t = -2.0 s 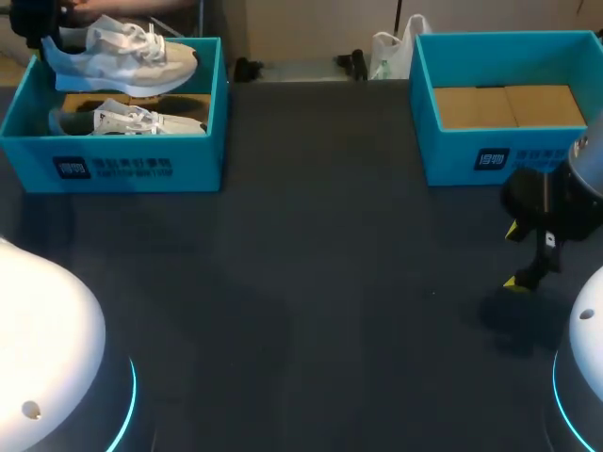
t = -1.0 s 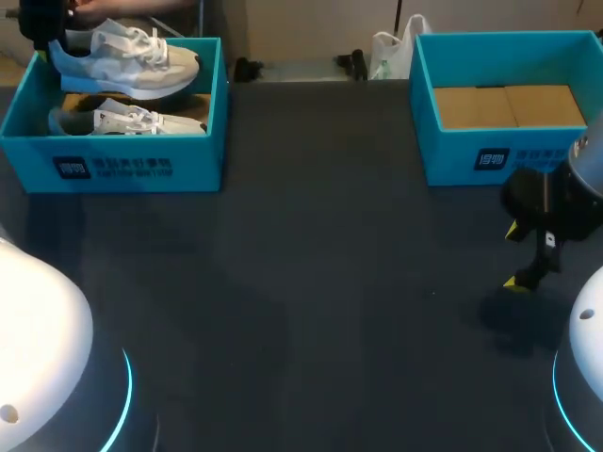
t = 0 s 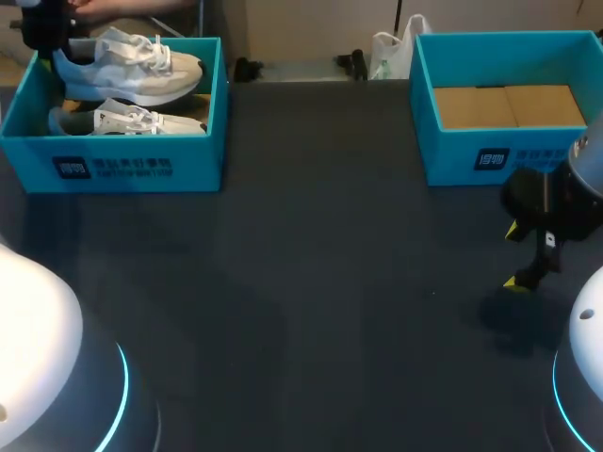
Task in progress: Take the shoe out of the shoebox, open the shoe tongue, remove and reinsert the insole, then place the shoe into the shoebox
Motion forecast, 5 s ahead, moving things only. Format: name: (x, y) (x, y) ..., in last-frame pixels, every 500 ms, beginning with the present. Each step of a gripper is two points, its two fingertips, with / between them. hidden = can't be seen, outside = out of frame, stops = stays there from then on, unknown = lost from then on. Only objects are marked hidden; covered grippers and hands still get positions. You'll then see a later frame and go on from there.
beige and white sneaker: (129, 71) (133, 80) (138, 88) (139, 92) stops
robot's left gripper: (61, 69)/(54, 68) (67, 78)/(60, 77) (74, 86)/(66, 85) (78, 95)/(71, 94) (82, 99)/(67, 97) (91, 87)/(50, 83) (81, 67)/(38, 66) (68, 75)/(22, 74) (60, 93)/(14, 91) (65, 113)/(19, 111) (74, 122)/(34, 121)

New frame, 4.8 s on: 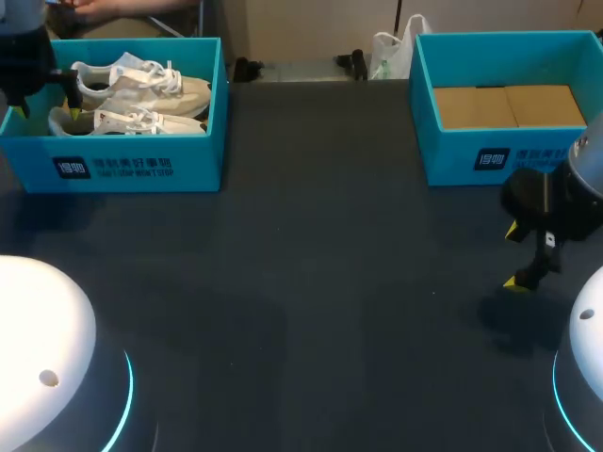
white sneaker with black logo: (126, 133) (126, 133) (126, 133) (126, 133) (126, 133) (126, 133) (124, 129) (120, 124) (110, 105) (98, 85) (89, 59)
robot's left gripper: (74, 118)/(30, 117) (74, 126)/(37, 125) (76, 132)/(40, 131) (76, 138)/(42, 137) (75, 145)/(45, 144) (72, 148)/(45, 148) (63, 149)/(53, 148) (55, 140)/(46, 140) (39, 112)/(30, 111) (22, 90)/(11, 89) (7, 61)/outside

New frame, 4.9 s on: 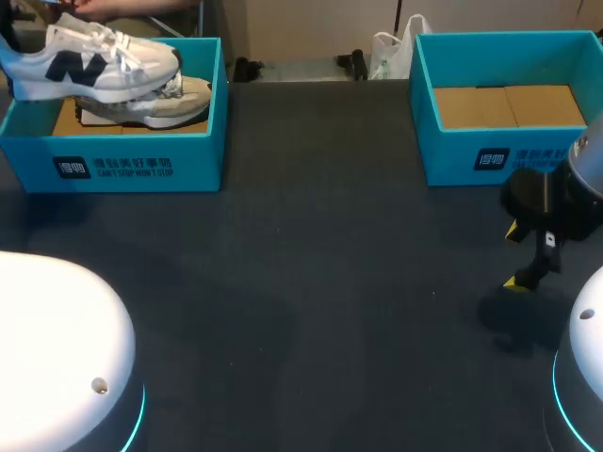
white sneaker with black logo: (89, 62) (89, 46) (99, 50) (130, 85) (170, 133) (203, 177) (251, 230) (266, 245) (318, 291) (341, 300) (353, 303)
robot's left gripper: (8, 67)/outside (4, 46)/outside (13, 55)/(1, 55) (43, 87)/(30, 86) (75, 134)/(61, 133) (87, 155)/(73, 153) (158, 219)/(146, 217) (170, 226)/(158, 223) (226, 266)/(215, 263) (252, 280)/(241, 278) (269, 287)/(258, 285)

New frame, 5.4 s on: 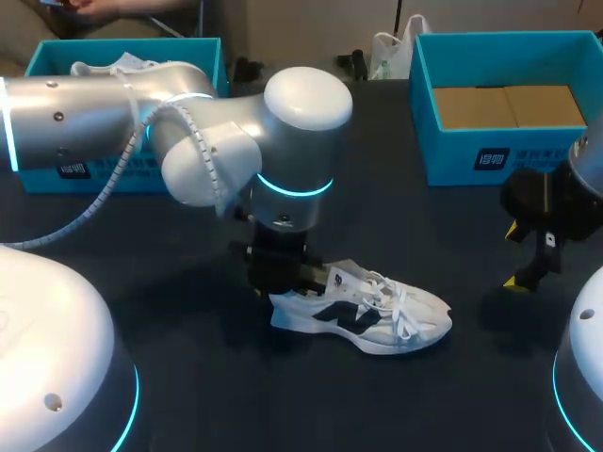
robot's left gripper: (272, 293)/(262, 292) (279, 299)/(262, 296) (303, 281)/(250, 277) (255, 243)/(197, 256) (218, 234)/(164, 260) (185, 227)/(145, 268) (181, 240)/(156, 285) (182, 254)/(166, 298) (197, 268)/(189, 314) (209, 272)/(208, 315) (234, 273)/(234, 317)

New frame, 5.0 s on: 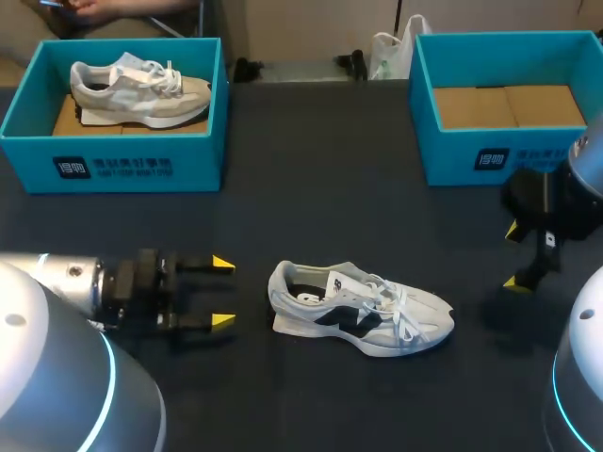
white sneaker with black logo: (358, 310) (358, 310) (358, 310) (358, 310) (358, 310) (358, 310) (358, 310) (358, 310) (355, 305) (345, 295) (339, 292)
robot's left gripper: (234, 273)/(234, 317) (257, 274)/(253, 317) (276, 275)/(269, 318) (290, 278)/(283, 320) (299, 279)/(290, 321) (305, 281)/(295, 322) (311, 284)/(300, 325) (316, 285)/(305, 326) (313, 285)/(305, 323) (299, 278)/(295, 316) (294, 278)/(291, 315)

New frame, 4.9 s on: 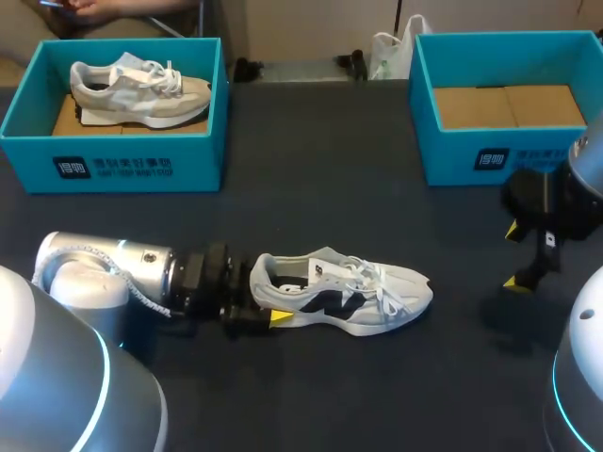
robot's right gripper: (511, 287)/(512, 244) (511, 287)/(512, 244) (476, 260)/(498, 223) (446, 256)/(491, 228) (417, 249)/(472, 236) (398, 253)/(455, 244) (349, 254)/(406, 241) (316, 258)/(370, 246) (303, 264)/(354, 252) (300, 280)/(349, 266) (303, 285)/(351, 270)

